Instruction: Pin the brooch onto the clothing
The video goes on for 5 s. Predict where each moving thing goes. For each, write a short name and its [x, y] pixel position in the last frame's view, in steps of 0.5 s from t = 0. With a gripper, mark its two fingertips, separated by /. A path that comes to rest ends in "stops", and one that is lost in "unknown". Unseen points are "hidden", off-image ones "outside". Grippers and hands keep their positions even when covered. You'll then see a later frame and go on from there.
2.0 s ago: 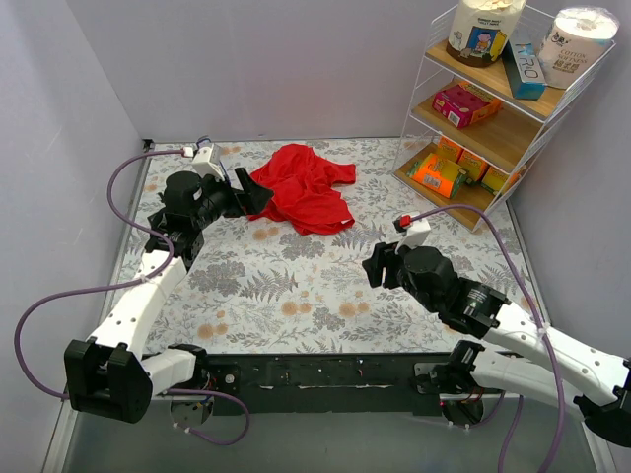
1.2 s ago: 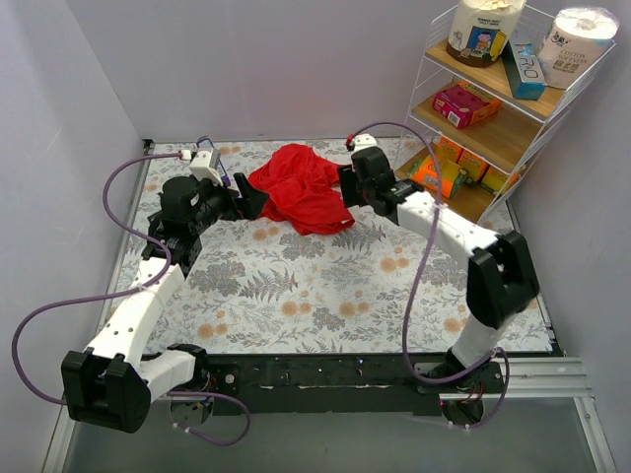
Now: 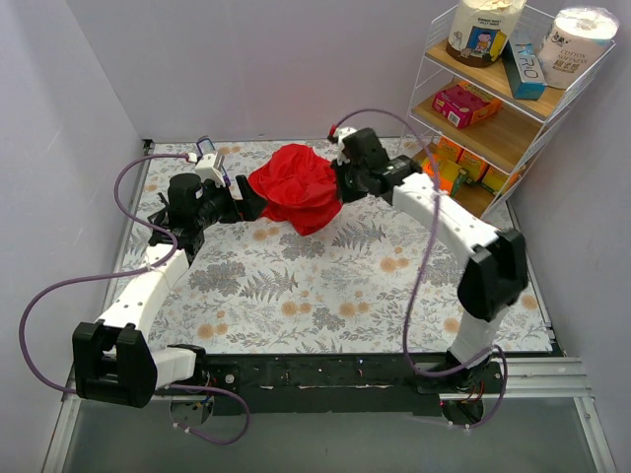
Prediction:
red sleeveless shirt: [298, 187] [327, 192] [327, 206] [328, 206] [336, 206] [350, 209] [364, 198] [359, 220] [347, 234] [347, 241] [347, 241]
robot's left gripper: [238, 202]/[267, 201] [254, 208]/[280, 209] [249, 233]/[277, 229] [244, 216]/[264, 214] [247, 149]/[249, 149] [202, 51]/[204, 51] [242, 96]/[243, 95] [272, 213]/[273, 213] [293, 286]/[312, 292] [259, 220]/[288, 221] [262, 254]/[288, 250]
robot's right gripper: [339, 196]/[339, 196] [392, 180]/[392, 180] [409, 210]/[409, 210] [407, 209]/[407, 209] [443, 164]/[443, 164] [578, 154]/[578, 154] [551, 161]/[551, 161] [441, 221]/[441, 221] [376, 289]/[400, 287] [344, 282]/[370, 274] [288, 282]/[312, 271]

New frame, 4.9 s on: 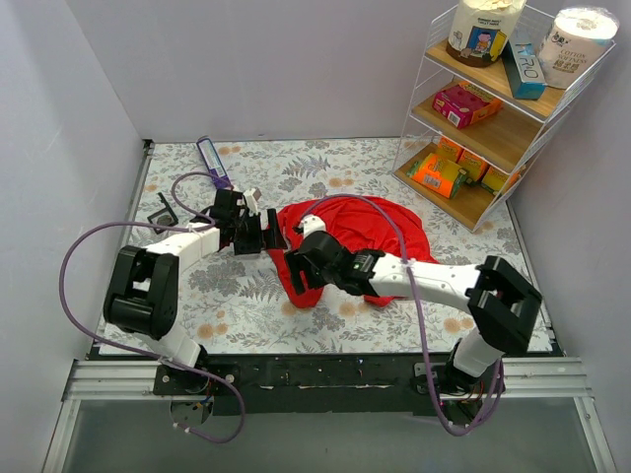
red sleeveless shirt: [347, 241] [347, 241] [349, 241] [346, 237] [345, 238] [345, 254] [347, 257] [358, 248] [377, 243] [384, 257] [384, 257]
robot's left gripper: [261, 251]/[287, 247] [275, 249]/[287, 246] [276, 250]/[277, 250] [256, 177]/[257, 177] [266, 161]/[267, 160] [253, 240]/[270, 228] [259, 239]/[285, 236] [246, 234]/[276, 234] [248, 229]/[277, 231] [282, 248]/[308, 259] [306, 269]/[328, 279]
robot's right gripper: [292, 281]/[316, 270] [285, 287]/[305, 277] [301, 278]/[301, 278] [349, 214]/[349, 214] [380, 184]/[380, 184] [361, 239]/[383, 234] [340, 277]/[361, 272] [356, 255]/[356, 255] [434, 173]/[434, 173] [399, 237]/[428, 233] [380, 280]/[404, 278]

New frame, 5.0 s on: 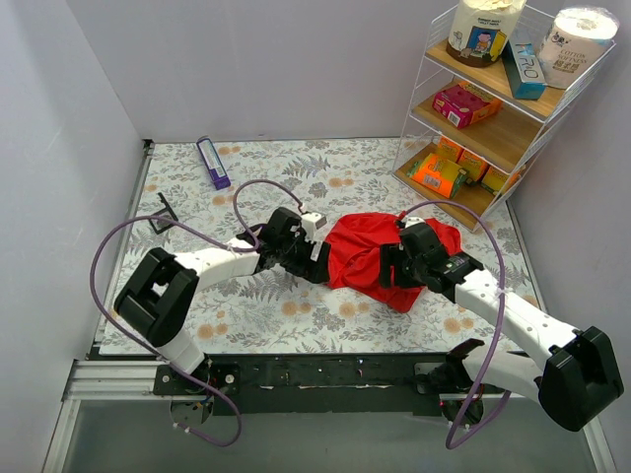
red sleeveless shirt: [384, 257] [381, 256] [376, 252] [376, 254] [376, 254] [367, 250] [336, 255] [323, 226] [303, 191] [340, 214] [328, 240]
robot's left gripper: [307, 269]/[329, 280] [325, 280]/[327, 281] [278, 221]/[280, 221] [276, 230]/[278, 230] [276, 230]/[278, 230] [272, 221]/[274, 221] [255, 187]/[257, 186] [224, 82]/[226, 82] [178, 29]/[180, 29] [271, 61]/[272, 61] [286, 94]/[287, 94]
robot's right gripper: [379, 279]/[404, 278] [385, 279]/[401, 279] [388, 273]/[402, 273] [372, 268]/[389, 267] [383, 285]/[397, 284] [382, 261]/[382, 261] [315, 283]/[315, 283] [331, 148]/[331, 148] [433, 101]/[433, 101] [448, 116]/[448, 116] [294, 255]/[294, 255]

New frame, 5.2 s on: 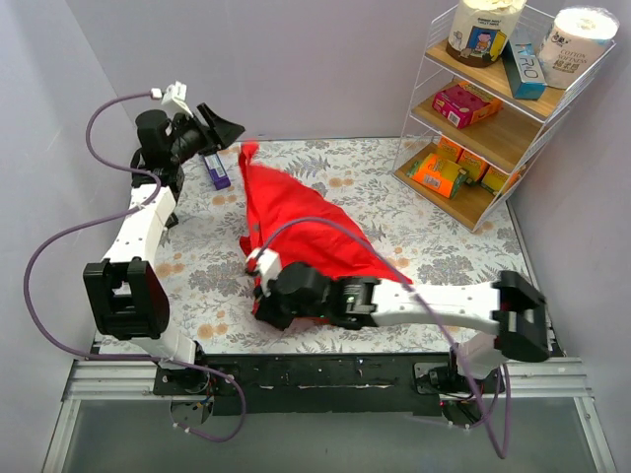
red sleeveless shirt: [310, 248] [307, 273] [308, 274] [323, 272] [338, 272] stops
robot's left gripper: [232, 133]/[246, 128] [217, 191]/[244, 180] [265, 240]/[291, 230] [301, 225]/[326, 222] [337, 211]/[362, 213] [272, 193]/[304, 191] [230, 273]/[262, 258] [227, 295]/[258, 277] [233, 304]/[258, 285] [234, 301]/[252, 287] [241, 289]/[244, 287]
robot's right gripper: [254, 315]/[256, 312] [243, 288]/[263, 265] [309, 258]/[332, 249] [329, 273]/[354, 272] [358, 253]/[386, 254] [327, 216]/[355, 208] [310, 212]/[331, 205] [304, 217]/[320, 212] [303, 211]/[313, 208] [308, 210]/[313, 208] [311, 209]/[311, 209]

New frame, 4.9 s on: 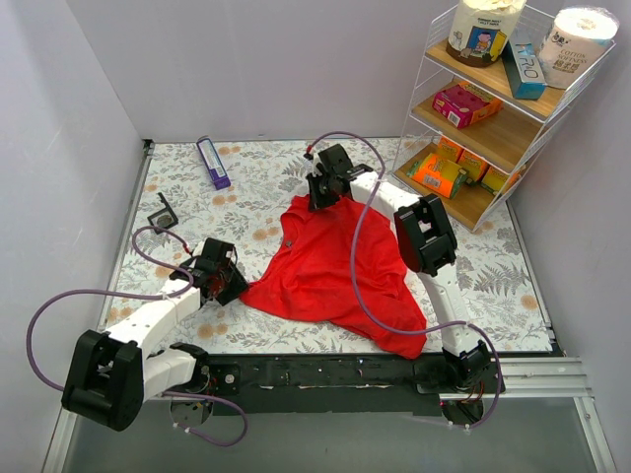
red sleeveless shirt: [338, 273] [345, 265] [293, 185] [291, 177] [303, 256] [312, 269] [310, 250] [315, 191] [320, 187] [319, 212] [318, 237]
robot's left gripper: [237, 294]/[246, 287] [241, 260]/[242, 258] [193, 143]/[195, 142] [163, 105]/[165, 105] [243, 229]/[245, 228] [253, 249]/[255, 248] [239, 217]/[241, 216] [165, 99]/[168, 98] [155, 97]/[158, 97] [25, 66]/[30, 68] [76, 22]/[80, 23]
robot's right gripper: [310, 209]/[310, 209] [315, 184]/[315, 184] [360, 101]/[360, 101] [391, 125]/[391, 125] [387, 273]/[387, 273] [383, 288]/[391, 288] [387, 242]/[387, 242] [484, 114]/[484, 114] [506, 114]/[506, 114] [598, 89]/[598, 89] [554, 34]/[554, 34]

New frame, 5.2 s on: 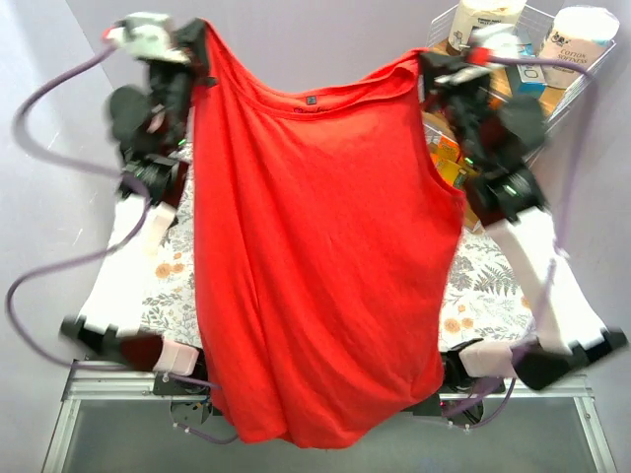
red sleeveless shirt: [317, 248] [288, 274] [286, 273] [285, 272] [285, 272] [285, 272] [285, 272] [291, 269] [302, 265] [308, 264] [308, 264]
robot's left gripper: [198, 20]/[201, 20] [246, 170]/[274, 170] [250, 145]/[279, 146] [248, 158]/[278, 158] [231, 188]/[264, 188] [230, 203]/[262, 201] [225, 204]/[258, 201] [224, 205]/[257, 202] [221, 206]/[254, 203] [177, 210]/[209, 197] [126, 227]/[150, 204]
robot's right gripper: [422, 51]/[422, 51] [360, 147]/[381, 144] [363, 143]/[383, 139] [343, 170]/[364, 162] [356, 211]/[380, 202] [363, 248]/[384, 243] [367, 257]/[375, 255] [387, 251]/[387, 251] [413, 246]/[413, 246] [401, 246]/[420, 246] [401, 240]/[418, 240]

